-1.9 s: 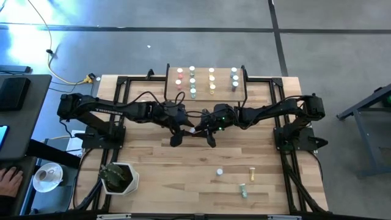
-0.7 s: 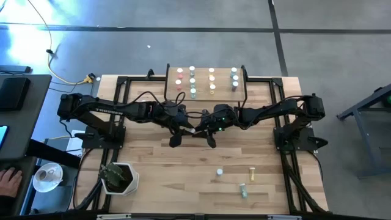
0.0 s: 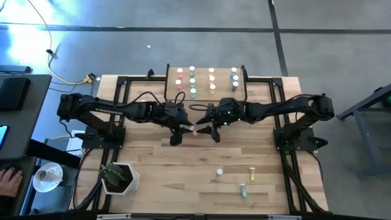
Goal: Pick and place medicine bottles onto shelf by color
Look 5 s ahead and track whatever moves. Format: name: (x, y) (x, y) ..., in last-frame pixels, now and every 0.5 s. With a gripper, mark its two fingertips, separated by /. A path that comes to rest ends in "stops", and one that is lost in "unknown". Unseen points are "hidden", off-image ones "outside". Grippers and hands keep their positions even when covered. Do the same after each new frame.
pink medicine bottle: (194, 131) (184, 112) (176, 96) (175, 87) (178, 89) (180, 90) hidden hidden hidden hidden (178, 92)
robot's left gripper: (193, 126)/(193, 131) (185, 112)/(185, 116) (175, 91)/(176, 96) (174, 84)/(175, 89) (176, 85)/(178, 89) (176, 89)/(178, 93) (178, 89)/(179, 93) (178, 88)/(180, 94) stops
robot's right gripper: (196, 132)/(196, 125) (204, 121)/(203, 114) (207, 118)/(207, 111) stops

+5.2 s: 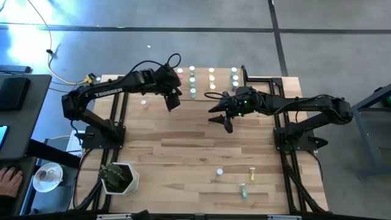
robot's left gripper: (176, 86)/(179, 94) (173, 82)/(176, 90) (172, 89)/(174, 98) (179, 107)/(181, 116) (184, 120)/(185, 130) stops
robot's right gripper: (208, 120)/(208, 112) (208, 120)/(208, 112) (210, 120)/(210, 112) (222, 121)/(223, 114) (230, 132)/(232, 125) (232, 144)/(234, 137) (231, 153)/(233, 146) (226, 160)/(225, 152) (222, 172)/(221, 163) (220, 177)/(219, 169) (219, 177)/(217, 169)

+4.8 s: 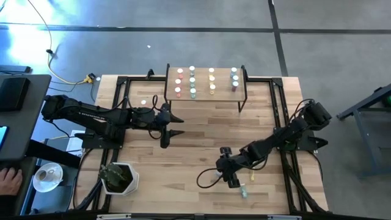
blue medicine bottle: (219, 173) (219, 173) (219, 173) (219, 173) (220, 158) (228, 135) (237, 112) (238, 103) (237, 96) (236, 88) (234, 95)
robot's right gripper: (219, 177)/(217, 169) (219, 179)/(217, 170) (218, 177)/(217, 172) (218, 176)/(217, 172) (217, 161)/(217, 157) (224, 137)/(224, 132) (234, 114)/(235, 109) (245, 91)/(248, 88) (243, 87)/(246, 85) (235, 91)/(238, 89) (232, 99)/(234, 96)

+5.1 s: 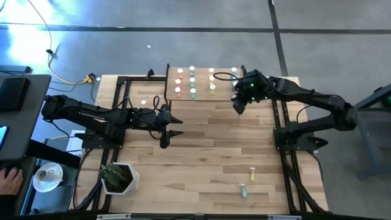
robot's left gripper: (183, 123)/(184, 132) (183, 123)/(184, 132) (183, 123)/(184, 132) (183, 123)/(184, 132) (183, 123)/(184, 132) (183, 123)/(184, 132) (183, 123)/(184, 132) (183, 123)/(184, 132) (183, 123)/(184, 132) (183, 123)/(184, 132) (168, 115)/(171, 123)
robot's right gripper: (231, 99)/(233, 96) (233, 93)/(235, 91) (232, 95)/(234, 92) (232, 95)/(235, 92) (232, 95)/(235, 92) (232, 95)/(236, 91) (231, 93)/(235, 89) (233, 89)/(237, 84) (235, 109)/(239, 105) (238, 130)/(242, 126) (239, 134)/(243, 130)

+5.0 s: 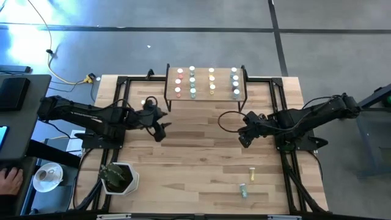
robot's left gripper: (168, 115)/(171, 123) (146, 107)/(153, 112) (135, 107)/(144, 109) (137, 109)/(145, 110) (139, 110)/(146, 112) (139, 111)/(147, 114) (140, 110)/(148, 112) (140, 107)/(148, 109) stops
robot's right gripper: (239, 134)/(243, 130) (239, 132)/(243, 128) (239, 130)/(243, 126) (238, 130)/(242, 126) (236, 130)/(240, 126) (236, 130)/(240, 125) (236, 127)/(240, 122) (234, 127)/(238, 122) stops

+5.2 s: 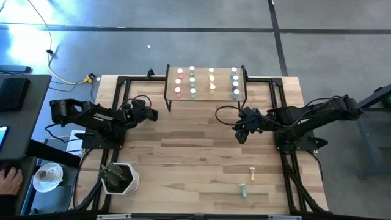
pink medicine bottle: hidden hidden hidden (151, 107) (155, 110) (161, 115) (165, 119) (164, 121) (162, 122) (166, 117) (168, 114)
robot's left gripper: (143, 106)/(149, 107) (144, 106)/(148, 107) (145, 106)/(148, 107) (152, 110)/(154, 111) (156, 113)/(158, 115) (162, 119)/(164, 121) (169, 122)/(170, 125) (166, 126)/(167, 129) (164, 122)/(165, 125) (169, 115)/(170, 118) (173, 110)/(173, 114)
robot's right gripper: (232, 128)/(236, 124) (232, 128)/(236, 124) (232, 128)/(235, 123) (224, 125)/(227, 120) (223, 125)/(226, 120) (219, 126)/(220, 120) (216, 123)/(216, 116) (203, 114)/(204, 106) (193, 106)/(193, 99) (185, 104)/(186, 96) (187, 102)/(187, 95)

